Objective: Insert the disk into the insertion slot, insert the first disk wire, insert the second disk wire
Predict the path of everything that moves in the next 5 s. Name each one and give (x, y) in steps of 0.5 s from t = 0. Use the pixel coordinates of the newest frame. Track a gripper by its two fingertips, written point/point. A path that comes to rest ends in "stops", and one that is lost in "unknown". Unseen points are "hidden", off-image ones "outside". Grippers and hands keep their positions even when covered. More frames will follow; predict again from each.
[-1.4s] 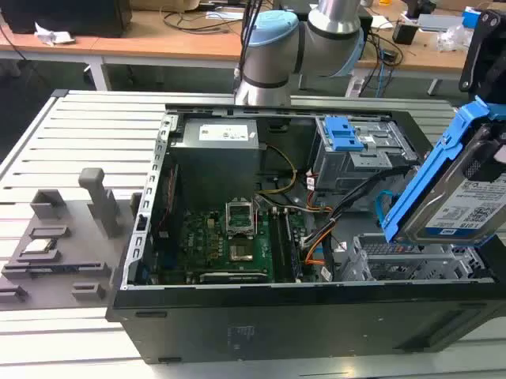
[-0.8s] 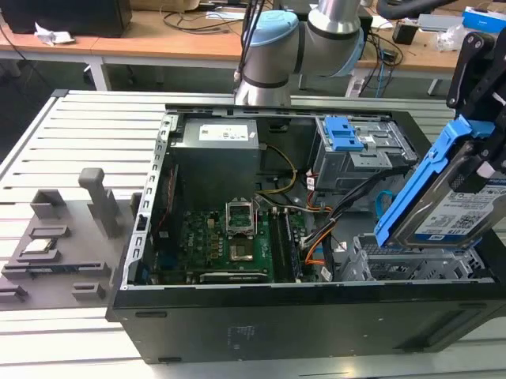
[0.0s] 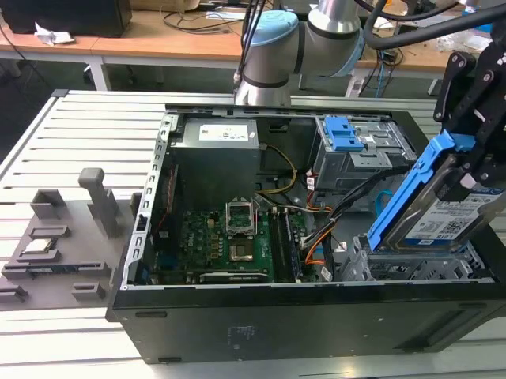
hard disk in blue caddy: (436, 197) (434, 200) (431, 202) (428, 205) (425, 207) (423, 210) (421, 212) (420, 214) (419, 216) (417, 219) (412, 229)
black robot gripper: (450, 197)/(447, 185) (446, 200)/(442, 188) (441, 203)/(438, 191) (437, 206)/(434, 193) (433, 209)/(429, 196) (429, 212)/(426, 199) (427, 215)/(424, 202) (424, 218)/(421, 205) (422, 222)/(419, 208) (419, 224)/(416, 210) (418, 222)/(412, 206)

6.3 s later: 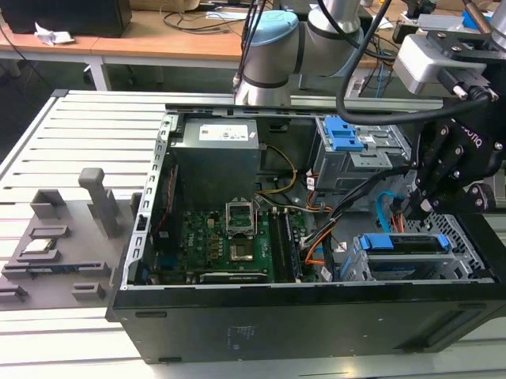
black robot gripper: (413, 218)/(403, 194) (413, 218)/(403, 194) (413, 218)/(403, 194) (413, 218)/(402, 196) (416, 220)/(398, 203) (418, 216)/(395, 207) (419, 205)/(394, 206) (418, 204)/(394, 207) (416, 203)/(394, 208) stops

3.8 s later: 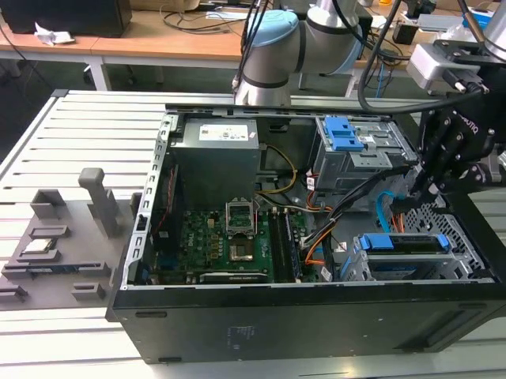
black robot gripper: (417, 203)/(394, 208) (415, 204)/(393, 208) (414, 205)/(393, 208) (412, 206)/(393, 208) (411, 206)/(393, 207) (410, 207)/(392, 207) (409, 207)/(393, 207) (409, 209)/(396, 207) (409, 210)/(399, 207) (414, 221)/(408, 217) (418, 230)/(413, 226)

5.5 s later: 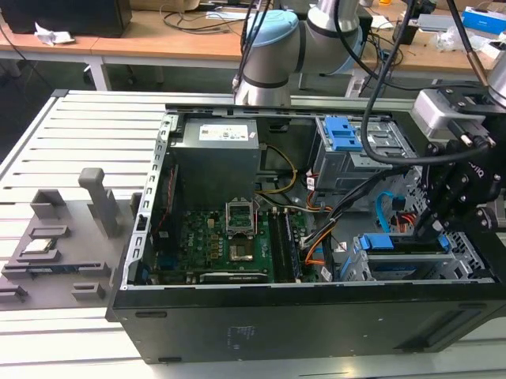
black robot gripper: (421, 238)/(416, 235) (421, 239)/(416, 235) (421, 240)/(416, 236) (422, 241)/(416, 237) (422, 242)/(416, 238) (422, 242)/(416, 238) (429, 233)/(419, 226) (433, 228)/(422, 219) (435, 225)/(424, 216) (432, 223)/(421, 213) (430, 220)/(418, 209)

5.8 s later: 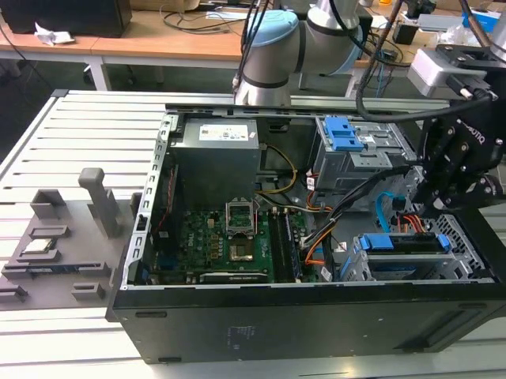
black robot gripper: (426, 216)/(414, 204) (413, 207)/(401, 195) (400, 210)/(388, 197) (395, 209)/(387, 199) (394, 208)/(388, 201) (395, 211)/(390, 204) (397, 217)/(392, 210) (400, 225)/(395, 219) (402, 229)/(396, 223) (403, 232)/(398, 225) (405, 234)/(399, 228)

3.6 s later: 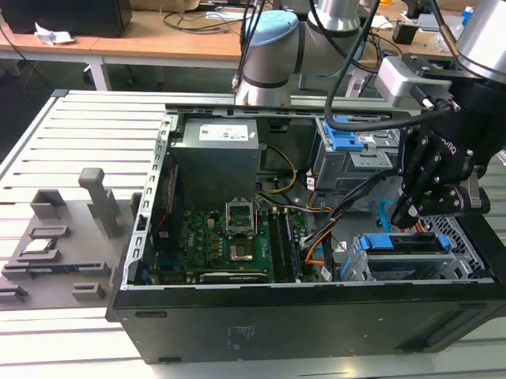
black robot gripper: (401, 227)/(395, 220) (402, 229)/(397, 223) (404, 232)/(398, 226) (405, 235)/(399, 229) (406, 238)/(401, 231) (407, 239)/(402, 232) (408, 239)/(402, 233) (408, 240)/(402, 233) (409, 238)/(403, 232) (414, 230)/(406, 223) (418, 222)/(410, 214)

